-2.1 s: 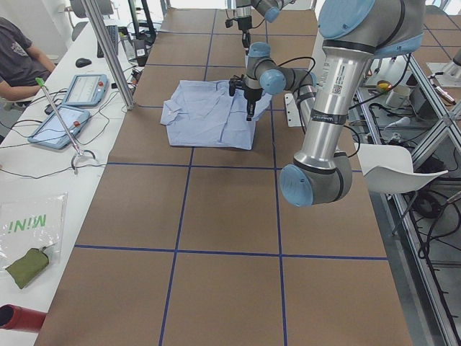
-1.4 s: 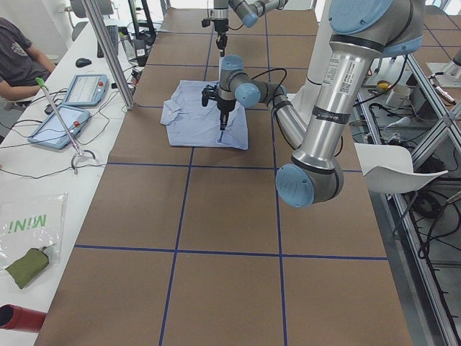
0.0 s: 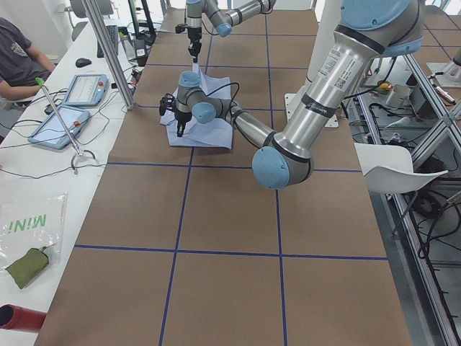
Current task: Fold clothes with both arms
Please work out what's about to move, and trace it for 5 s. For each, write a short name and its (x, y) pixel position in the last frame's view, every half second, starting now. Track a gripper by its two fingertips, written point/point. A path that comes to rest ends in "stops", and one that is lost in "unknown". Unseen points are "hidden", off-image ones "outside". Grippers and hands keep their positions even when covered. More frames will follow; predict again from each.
light blue shirt: (200, 112) (199, 112) (199, 113) (199, 114) (200, 114) (200, 114) (200, 114) (200, 113) (201, 112) (202, 111) (216, 102)
robot's left gripper: (180, 136)/(180, 136) (179, 138)/(179, 138) (179, 138)/(179, 137) (178, 143)/(180, 135) (178, 143)/(181, 129) (179, 142)/(181, 128) stops
robot's right gripper: (196, 62)/(196, 62) (194, 64)/(195, 64) (194, 65)/(195, 65) (193, 68)/(197, 65) (201, 73)/(206, 68) (218, 78)/(222, 72) (225, 83)/(228, 77) (225, 83)/(227, 78) (225, 81)/(226, 81) (229, 78)/(229, 78) (243, 67)/(243, 67)

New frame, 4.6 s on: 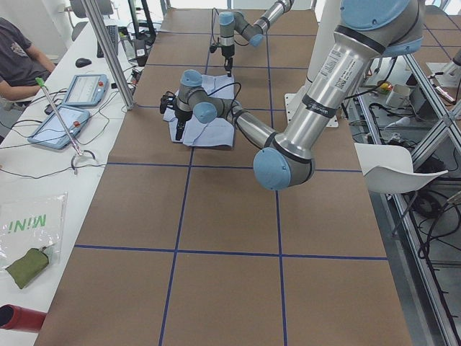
light blue shirt: (202, 111) (218, 101) (233, 93) (245, 91) (250, 92) stops
robot's left gripper: (178, 140)/(181, 126) (178, 139)/(181, 125) (181, 138)/(184, 124) (185, 136)/(187, 122) (189, 132)/(192, 119) (221, 122)/(222, 108) (244, 122)/(241, 108) (245, 126)/(242, 112) (244, 128)/(240, 116) (242, 129)/(239, 118) (241, 125)/(240, 122)
robot's right gripper: (230, 77)/(230, 77) (245, 66)/(245, 66) (269, 60)/(269, 60) (288, 63)/(288, 63) (286, 63)/(286, 61) (265, 54)/(266, 51) (252, 47)/(253, 45) (248, 46)/(249, 44) stops

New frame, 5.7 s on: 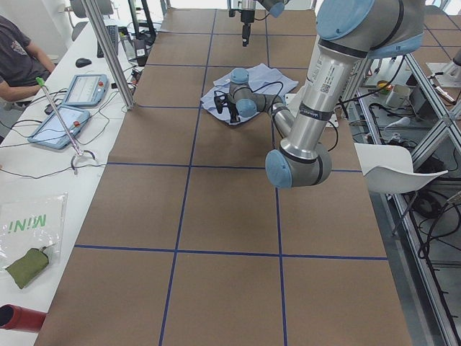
light blue shirt: (248, 92) (239, 98) (229, 101) (218, 102) (215, 103) stops
robot's left gripper: (232, 122)/(232, 122) (206, 124)/(206, 124) (183, 119)/(183, 119) (171, 110)/(171, 110) (168, 110)/(168, 110) (166, 110)/(166, 110) (162, 110)/(162, 98) (167, 124)/(169, 108) (175, 135)/(178, 119) (176, 138)/(178, 121) (176, 139)/(179, 122)
robot's right gripper: (245, 46)/(247, 44) (240, 44)/(243, 42) (238, 44)/(241, 41) (237, 43)/(240, 41) (236, 42)/(239, 40) (235, 43)/(238, 40) (232, 45)/(235, 43) (228, 60)/(231, 55) (218, 76)/(221, 68) (211, 93)/(213, 83) (209, 107)/(209, 95)

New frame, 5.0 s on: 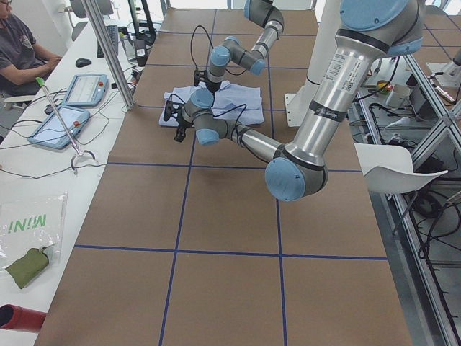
robot's left gripper: (176, 139)/(179, 122) (182, 146)/(185, 129) (187, 149)/(190, 132) stops
robot's right gripper: (209, 107)/(209, 95) (212, 110)/(211, 98) (215, 111)/(214, 100) (215, 111)/(214, 102) (214, 111)/(213, 102) (215, 112)/(213, 102) (215, 113)/(214, 103) (215, 112)/(214, 105) (215, 110)/(214, 107) (213, 105)/(213, 105) (214, 86)/(214, 86)

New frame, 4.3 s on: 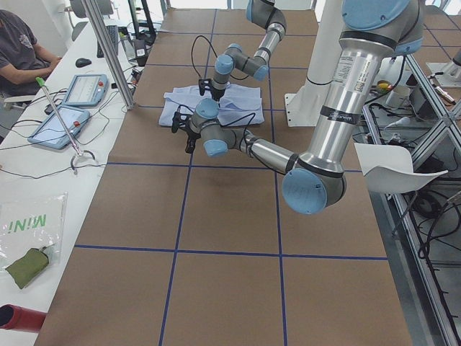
robot's left gripper: (187, 150)/(190, 133) (187, 149)/(190, 132) (187, 146)/(190, 129) (186, 144)/(189, 127) (187, 143)/(190, 126) (209, 129)/(209, 112) (243, 121)/(239, 105) (260, 117)/(255, 103) (261, 118)/(256, 105) (261, 120)/(256, 108) (261, 121)/(256, 110)
robot's right gripper: (214, 108)/(214, 108) (213, 96)/(213, 96) (215, 78)/(215, 78) (216, 75)/(216, 71) (216, 76)/(216, 66) (218, 69)/(219, 61) (228, 61)/(229, 54) (233, 59)/(234, 53) stops

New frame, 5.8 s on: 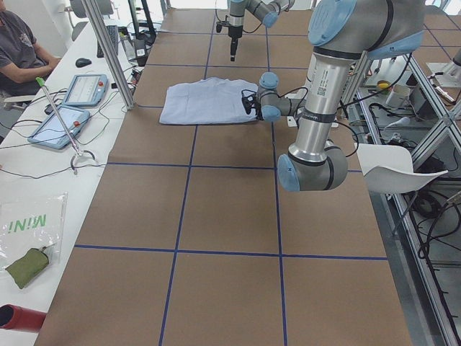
robot's right gripper: (233, 61)/(234, 55) (234, 62)/(235, 56) (240, 69)/(242, 62) (249, 79)/(253, 72) (253, 86)/(257, 78) (253, 90)/(258, 81) stops

